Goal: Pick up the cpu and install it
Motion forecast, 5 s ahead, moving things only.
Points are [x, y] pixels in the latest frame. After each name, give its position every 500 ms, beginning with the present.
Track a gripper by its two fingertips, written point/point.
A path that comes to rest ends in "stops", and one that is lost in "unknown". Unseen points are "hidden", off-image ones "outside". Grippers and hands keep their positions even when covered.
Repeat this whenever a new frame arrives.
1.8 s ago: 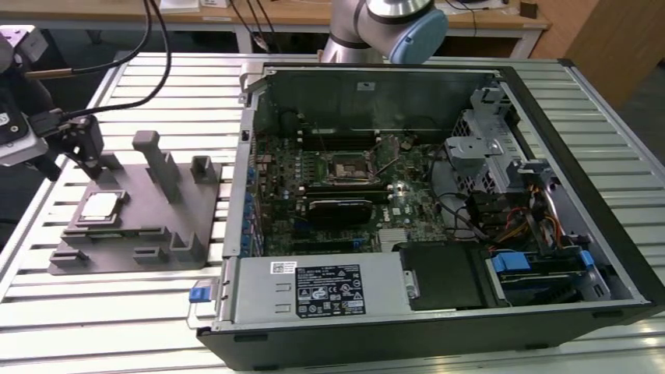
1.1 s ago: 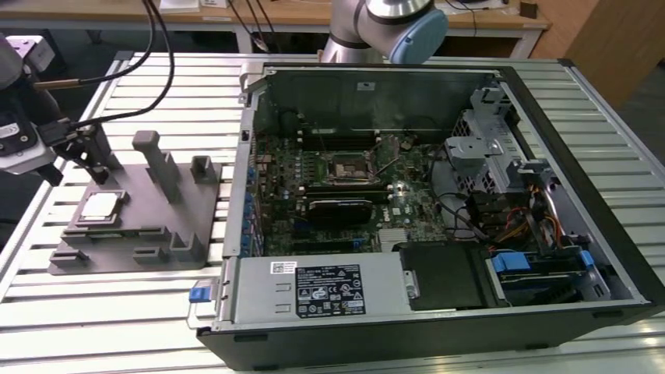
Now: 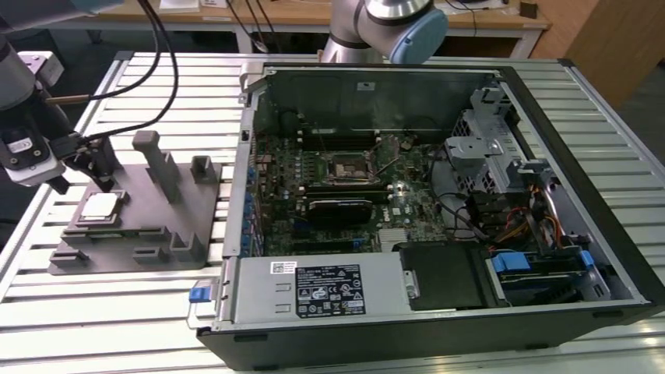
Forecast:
gripper: [115, 194]/[76, 196] [117, 197]/[79, 199] [119, 200]/[82, 201] [120, 200]/[83, 202] [121, 201]/[84, 203] [123, 204]/[86, 205] [124, 206]/[88, 207] stops

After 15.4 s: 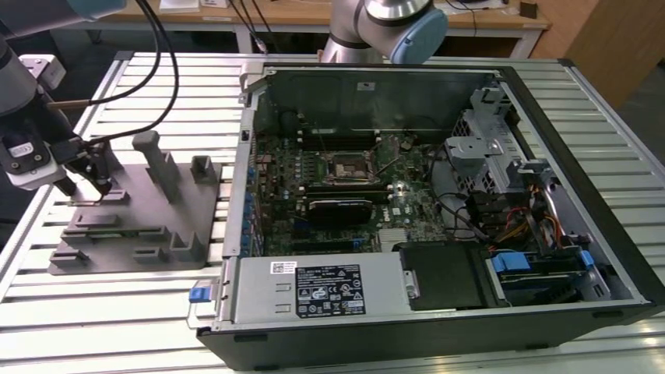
silver square CPU: [85, 190] [84, 189] [83, 188] [82, 186] [80, 184] [79, 182] [77, 180] [74, 177] [71, 173] [68, 169] [65, 165]
gripper: [112, 196]/[83, 197] [111, 196]/[82, 196] [111, 195]/[82, 196] [110, 193]/[80, 194] [108, 192]/[79, 193] [107, 190]/[77, 191] [105, 188]/[75, 189] [103, 185]/[73, 185] [100, 181]/[69, 181] [96, 176]/[65, 177] [93, 173]/[62, 173]

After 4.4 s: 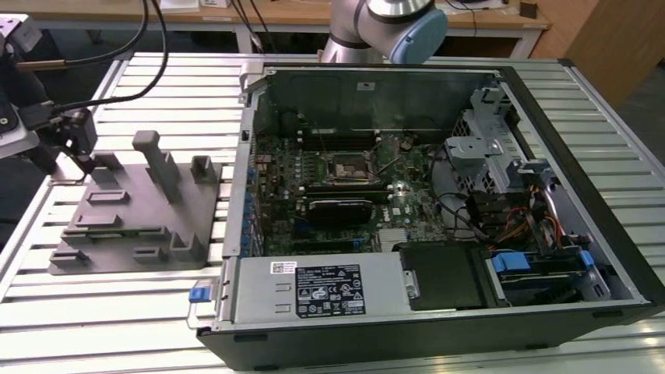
silver square CPU: [69, 169] [65, 166] [62, 163] [59, 160] [56, 157] [52, 153] [48, 149] [44, 143] [37, 136] [31, 129] [25, 121]
gripper: [97, 177]/[66, 178] [94, 173]/[62, 174] [92, 171]/[60, 172] [90, 168]/[58, 169] [87, 165]/[55, 166] [85, 162]/[52, 163] [82, 158]/[49, 159] [78, 153]/[44, 154] [73, 147]/[38, 147] [68, 139]/[32, 140] [62, 132]/[26, 133]

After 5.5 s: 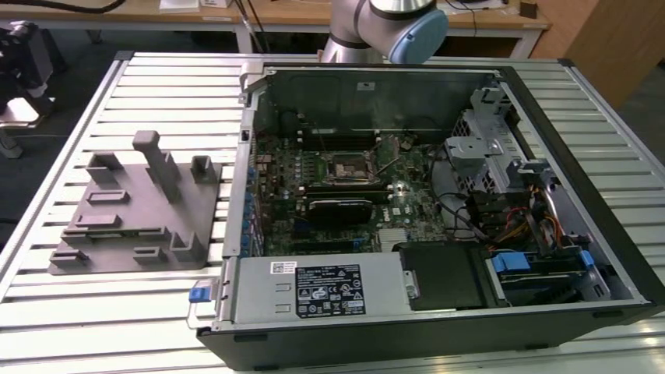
silver square CPU: [19, 111] [12, 102] [6, 91] [3, 85] [2, 80] [4, 80] [7, 80] [9, 80] [14, 80] [20, 80] [24, 80]
gripper: [56, 124]/[19, 124] [50, 115]/[12, 116] [43, 105]/[3, 106] [36, 96]/outside [34, 94]/outside [35, 94]/outside [40, 94]/outside [46, 94]/[5, 94] [52, 94]/[11, 94] [57, 94]/[17, 94] [62, 94]/[22, 94]

